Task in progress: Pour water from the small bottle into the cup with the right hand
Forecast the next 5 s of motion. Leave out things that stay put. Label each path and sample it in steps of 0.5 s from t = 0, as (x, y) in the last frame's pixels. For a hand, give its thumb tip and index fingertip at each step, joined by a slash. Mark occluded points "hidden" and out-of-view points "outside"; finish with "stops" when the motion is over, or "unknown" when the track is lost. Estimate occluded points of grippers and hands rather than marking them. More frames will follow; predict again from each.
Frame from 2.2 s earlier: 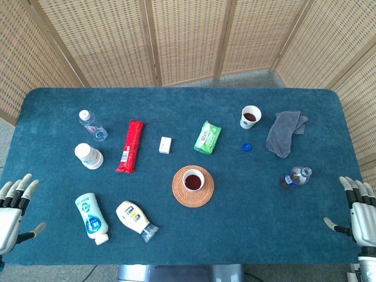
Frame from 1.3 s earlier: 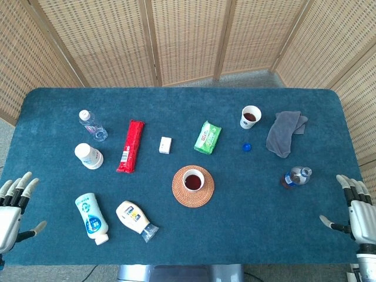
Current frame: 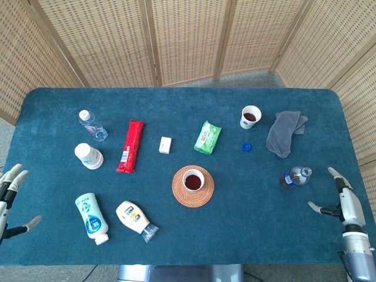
small clear bottle with blue label: (295, 177) (295, 177) (295, 177) (295, 177) (295, 177) (295, 178) (296, 179) (295, 180) (289, 182) (286, 182) (276, 181)
left hand: (41, 217)/(28, 171) (42, 216)/(29, 171) (42, 215)/(30, 171) (44, 215)/(32, 171) (46, 214)/(34, 170) (46, 214)/(35, 170) stops
right hand: (309, 203)/(329, 168) (299, 194)/(319, 162) (289, 188)/(309, 157) (286, 184)/(305, 154) (285, 182)/(305, 153) (284, 181)/(302, 153) (285, 178)/(297, 156) (285, 176)/(290, 164) (278, 178)/(282, 168) (273, 180)/(277, 169) (262, 180)/(265, 169)

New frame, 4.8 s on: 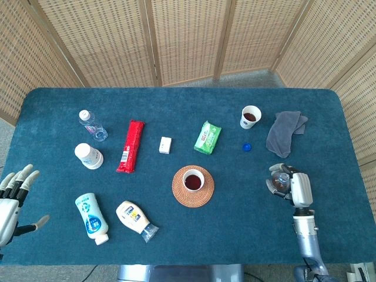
small clear bottle with blue label: (281, 182) (267, 180) (253, 179) (240, 178) (231, 177) (227, 175) (232, 173) (225, 175) (222, 173) stops
left hand: (49, 216)/(39, 172) (48, 215)/(36, 170) (44, 215)/(32, 169) (43, 215)/(30, 169) (41, 215)/(28, 169) (39, 215)/(25, 169) (41, 215)/(28, 169) (39, 215)/(25, 169) (38, 214)/(24, 168) (37, 214)/(23, 168) (36, 213)/(20, 167)
right hand: (267, 180)/(270, 169) (253, 180)/(254, 169) (237, 179)/(238, 168) (226, 179)/(225, 168) (218, 179)/(215, 168) (215, 178)/(211, 166) (217, 177)/(214, 166) (210, 179)/(206, 167) (207, 178)/(203, 166) (206, 177)/(201, 165) (205, 177)/(199, 165)

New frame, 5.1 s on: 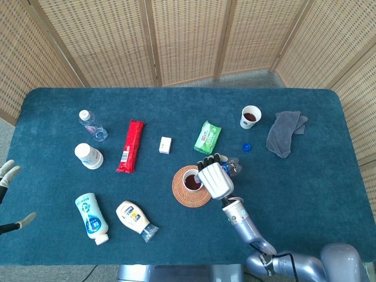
small clear bottle with blue label: (220, 171) (222, 169) (223, 168) (223, 168) (223, 169) (222, 169) (223, 168) (223, 167) (221, 168) (224, 168) (231, 169)
right hand: (204, 177)/(199, 165) (206, 176)/(200, 163) (205, 175)/(200, 163) (205, 176)/(199, 164) (205, 176)/(199, 165) (204, 176)/(198, 165) (204, 176)/(198, 164) (204, 176)/(198, 164) (203, 176)/(197, 164) (208, 175)/(202, 162) (217, 173)/(213, 158)

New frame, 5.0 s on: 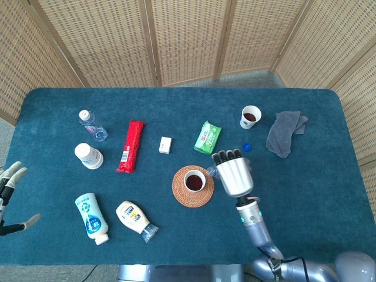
small clear bottle with blue label: (231, 169) (258, 161) (286, 159) (305, 162) (317, 168) (313, 172) (312, 174) (312, 175) stops
left hand: (40, 214)/(26, 169) (43, 215)/(31, 170) (44, 216)/(33, 170) (48, 219)/(40, 173) (53, 223)/(48, 176) stops
right hand: (217, 173)/(213, 158) (244, 163)/(245, 148) (272, 156)/(277, 144) (294, 157)/(300, 147) (307, 161)/(314, 153) (304, 164)/(310, 157) (303, 167)/(309, 160) (303, 169)/(314, 157) (303, 171)/(320, 151) (295, 176)/(321, 150) (299, 176)/(328, 149)

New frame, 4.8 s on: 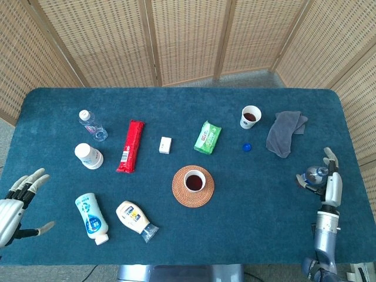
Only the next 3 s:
left hand: (55, 223)/(49, 176) (53, 223)/(47, 176) (51, 223)/(45, 176) (53, 226)/(48, 179) (55, 225)/(49, 178) (50, 223)/(42, 178) (39, 221)/(26, 177)
right hand: (297, 175)/(325, 149) (302, 176)/(332, 149) (304, 188)/(333, 154) (306, 199)/(329, 161) (317, 198)/(340, 161) (324, 198)/(345, 161) (324, 200)/(341, 162)

